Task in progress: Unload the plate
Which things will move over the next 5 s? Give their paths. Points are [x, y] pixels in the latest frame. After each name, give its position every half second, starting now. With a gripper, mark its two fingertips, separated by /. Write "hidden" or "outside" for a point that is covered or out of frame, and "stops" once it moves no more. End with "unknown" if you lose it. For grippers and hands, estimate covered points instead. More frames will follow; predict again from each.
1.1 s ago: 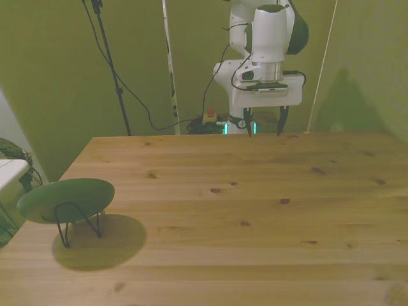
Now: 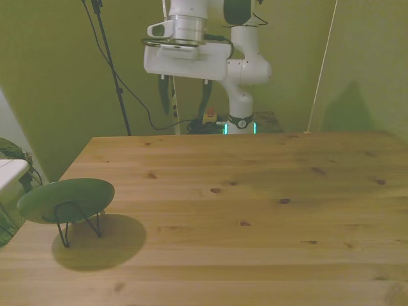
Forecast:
green plate: [66, 201] [66, 201] [66, 201] [66, 201] [66, 201] [66, 201] [66, 201] [69, 201] [70, 201] [69, 195] [79, 179]
gripper: [171, 112]/[200, 116] [136, 111]/[167, 117] [107, 141]/[138, 149] [82, 157]/[111, 168] [88, 177]/[118, 186] [87, 180]/[118, 187] [104, 191]/[126, 195] [111, 193]/[118, 194] [113, 193]/[113, 193] [111, 189]/[111, 189] [117, 177]/[117, 177]

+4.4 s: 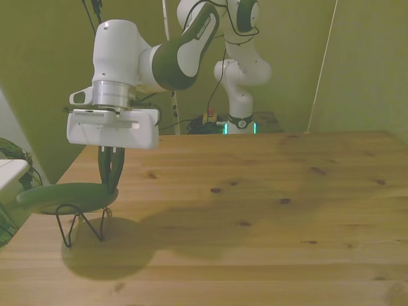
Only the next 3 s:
green plate: [68, 198] [77, 182] [86, 166] [111, 163] [159, 179] [175, 186] [170, 188]
gripper: [111, 190]/[111, 190] [115, 179]/[115, 179] [129, 153]/[129, 153] [142, 107]/[142, 107] [202, 155]/[202, 155] [206, 174]/[206, 174] [204, 185]/[204, 185]

